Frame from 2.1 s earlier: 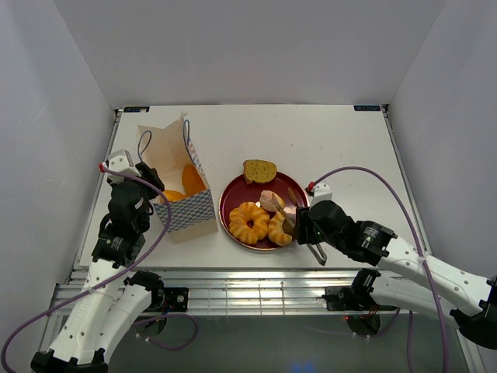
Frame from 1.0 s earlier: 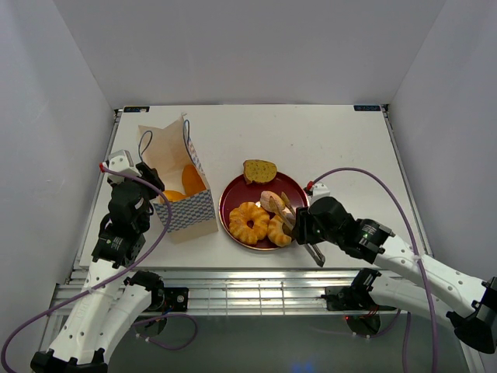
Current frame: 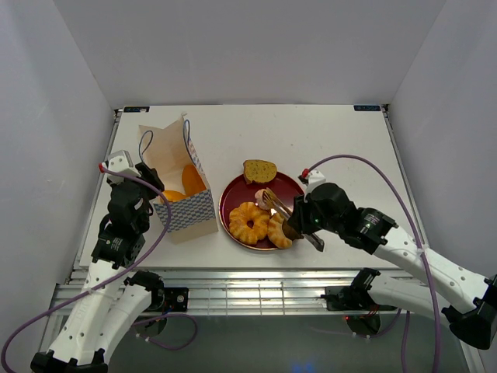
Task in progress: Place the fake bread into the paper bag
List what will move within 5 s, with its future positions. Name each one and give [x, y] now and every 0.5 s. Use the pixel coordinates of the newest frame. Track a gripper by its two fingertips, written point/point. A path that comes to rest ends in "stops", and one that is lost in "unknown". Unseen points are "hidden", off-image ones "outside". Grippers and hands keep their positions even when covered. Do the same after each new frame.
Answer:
metal tongs: [293, 218] [290, 199] [274, 172] [246, 160] [228, 165] [220, 167] [220, 167] [231, 171] [254, 190] [271, 208] [297, 223]
sugared orange bun: [267, 199] [257, 174] [226, 144] [190, 134] [175, 143] [168, 153] [177, 184] [169, 178] stops
robot's right gripper: [289, 221]/[294, 219] [288, 203]/[293, 201] [275, 178]/[279, 175] [244, 164]/[247, 160] [223, 172]/[226, 168] [220, 174]/[225, 168] [220, 175]/[225, 169] [231, 178]/[235, 172] [254, 198]/[258, 191] [268, 215]/[274, 209] [292, 227]/[300, 224]

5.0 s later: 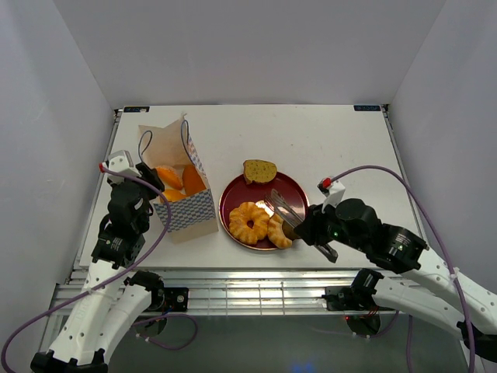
metal tongs: [299, 224] [305, 234] [307, 235] [308, 236] [305, 240] [302, 230] [292, 206] [259, 170] [229, 177] [213, 174] [218, 171]
golden croissant: [279, 230] [279, 230] [279, 230] [279, 230] [279, 229] [278, 216] [265, 189] [217, 161] [188, 176] [177, 180] [174, 177]
robot's right gripper: [294, 229]/[303, 225] [300, 241]/[309, 238] [301, 238]/[311, 236] [303, 238]/[313, 236] [301, 242]/[305, 241] [299, 231]/[302, 230] [289, 206]/[291, 205] [258, 175]/[260, 172] [230, 183]/[231, 180] [211, 179]/[215, 171] [217, 176]/[223, 166]

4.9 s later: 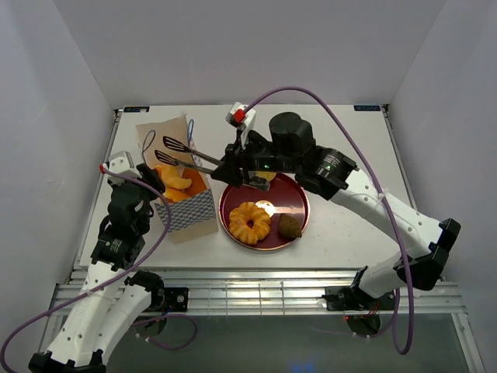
metal tongs: [210, 166] [267, 203] [297, 220] [320, 236] [327, 245] [327, 247] [326, 248] [324, 249] [321, 248] [318, 240] [312, 221]
brown chocolate pastry: [290, 226] [290, 226] [290, 226] [290, 226] [290, 226] [290, 226] [290, 226] [290, 226] [288, 225] [283, 217] [270, 190]
robot's right gripper: [211, 174]/[217, 164] [267, 210]/[272, 201] [293, 227]/[301, 220] [311, 241]/[321, 236] [322, 252]/[332, 248] [321, 254]/[333, 250] [321, 259]/[332, 254] [319, 257]/[331, 252] [318, 254]/[325, 251] [315, 245]/[321, 243] [310, 224]/[316, 222]

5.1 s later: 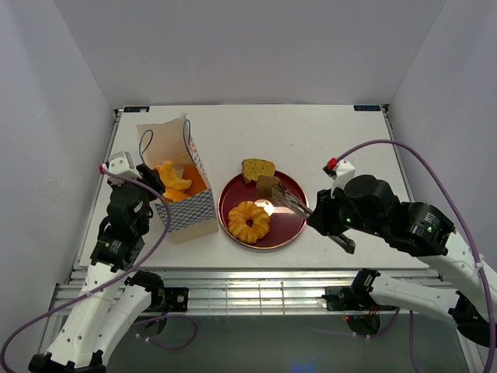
metal tongs: [311, 218] [282, 186] [256, 188] [238, 186] [228, 180] [245, 177] [292, 192] [327, 194] [331, 195] [327, 197] [324, 200]
brown chocolate pastry: [268, 186] [220, 152] [186, 163] [176, 172] [190, 188] [184, 184] stops
robot's right gripper: [308, 220]/[313, 217] [279, 190]/[284, 186] [255, 192]/[258, 188] [237, 191]/[240, 187] [225, 187]/[233, 178] [241, 183]/[248, 174] [286, 197]/[295, 192] [322, 192]/[332, 192] [326, 195]/[334, 196] [321, 199]/[332, 201] [317, 201]/[332, 203]

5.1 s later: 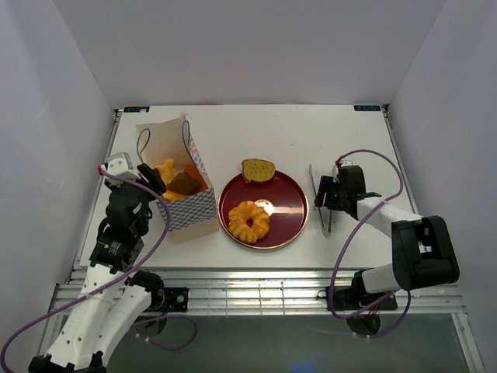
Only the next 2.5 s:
checkered paper bag: [179, 180] [178, 179] [176, 176] [174, 172] stops
sugared orange bun: [169, 177] [168, 176] [168, 171] [170, 167] stops
golden croissant: [172, 175] [172, 174] [173, 170] [174, 166] stops
robot's left gripper: [137, 175]/[156, 169] [138, 173]/[146, 170] [144, 163]/[144, 163] [131, 155]/[149, 147] [124, 162]/[150, 152] [103, 160]/[132, 148]
robot's right gripper: [316, 201]/[332, 203] [313, 193]/[329, 196] [310, 188]/[326, 191] [308, 189]/[324, 191] [305, 184]/[326, 185] [310, 174]/[332, 173]

